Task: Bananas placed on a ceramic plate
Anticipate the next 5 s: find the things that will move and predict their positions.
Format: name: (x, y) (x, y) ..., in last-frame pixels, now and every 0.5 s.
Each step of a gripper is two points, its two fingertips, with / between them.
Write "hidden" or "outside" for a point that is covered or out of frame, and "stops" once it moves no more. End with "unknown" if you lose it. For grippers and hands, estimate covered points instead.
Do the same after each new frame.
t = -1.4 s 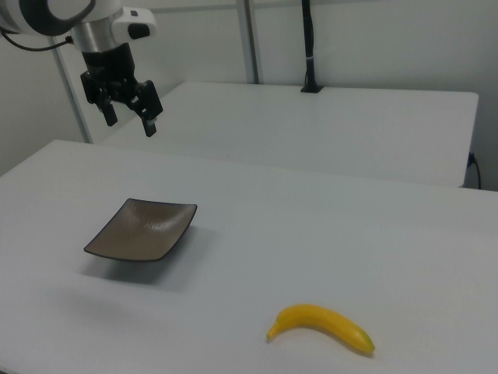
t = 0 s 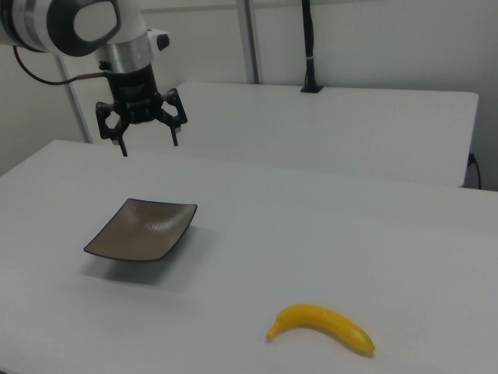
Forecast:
yellow banana: (322, 323) (322, 323) (322, 323) (322, 323) (322, 323) (322, 323) (322, 323) (321, 323) (299, 294) (277, 266) (252, 236)
gripper: (174, 144)/(128, 154) (230, 166)/(187, 185) (278, 201)/(239, 221) (307, 239)/(271, 260) (324, 271)/(290, 294) (329, 290)/(295, 313) (331, 301)/(301, 323) (330, 310)/(310, 326) (326, 315)/(316, 324) (317, 299)/(306, 307) (266, 230)/(253, 236)

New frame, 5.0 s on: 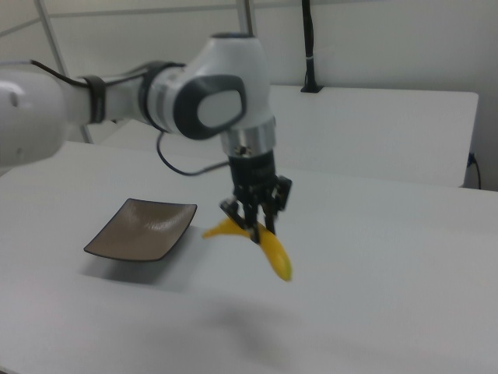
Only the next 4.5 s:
yellow banana: (258, 240) (196, 197) (171, 205) (147, 215) (138, 221) (143, 225) (147, 228) stops
gripper: (272, 236)/(259, 242) (209, 193)/(195, 197) (156, 198)/(143, 198) (149, 203)/(138, 200) (153, 217)/(144, 214) (156, 219)/(141, 213) (161, 210)/(132, 200) (138, 167)/(105, 157) (137, 161)/(105, 149) (167, 158)/(131, 148)

